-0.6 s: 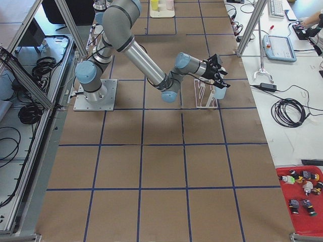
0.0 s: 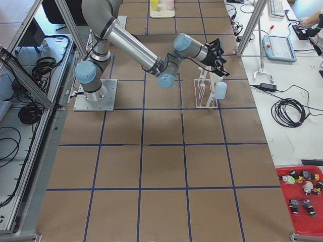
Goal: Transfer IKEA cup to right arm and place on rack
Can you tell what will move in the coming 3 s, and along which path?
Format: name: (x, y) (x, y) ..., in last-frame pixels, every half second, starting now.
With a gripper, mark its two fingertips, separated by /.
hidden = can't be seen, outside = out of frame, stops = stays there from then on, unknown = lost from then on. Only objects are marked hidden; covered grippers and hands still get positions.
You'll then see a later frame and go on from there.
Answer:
robot's right gripper: (228, 64)/(231, 75) (214, 55)/(216, 67) (197, 45)/(198, 57) (178, 33)/(179, 44) (169, 30)/(169, 40) (166, 31)/(166, 41) (165, 32)/(165, 42)

